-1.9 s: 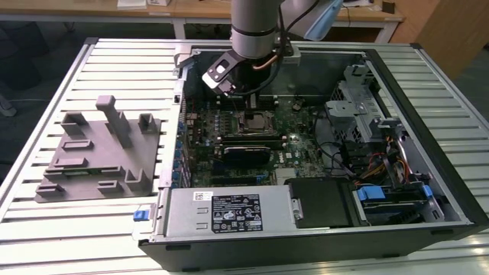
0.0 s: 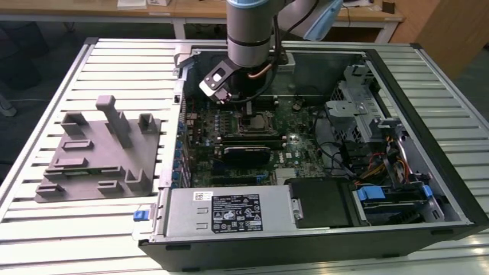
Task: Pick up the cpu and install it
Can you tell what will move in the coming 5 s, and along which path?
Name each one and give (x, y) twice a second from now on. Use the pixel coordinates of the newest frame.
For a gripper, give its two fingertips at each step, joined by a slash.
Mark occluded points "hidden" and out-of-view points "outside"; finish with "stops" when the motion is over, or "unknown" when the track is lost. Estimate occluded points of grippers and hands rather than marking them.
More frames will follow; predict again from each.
gripper: (245, 126)/(245, 126) (246, 126)/(246, 126) (248, 126)/(248, 126) (249, 125)/(248, 125) (249, 121)/(249, 121) (249, 121)/(249, 121) (251, 121)/(251, 121) stops

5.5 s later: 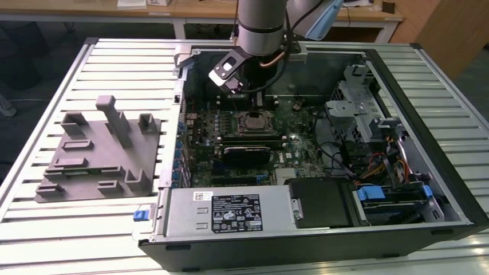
gripper: (254, 119)/(254, 119) (254, 118)/(254, 118) (254, 117)/(254, 117) (254, 116)/(254, 115) (254, 112)/(254, 112) (255, 109)/(255, 109) stops

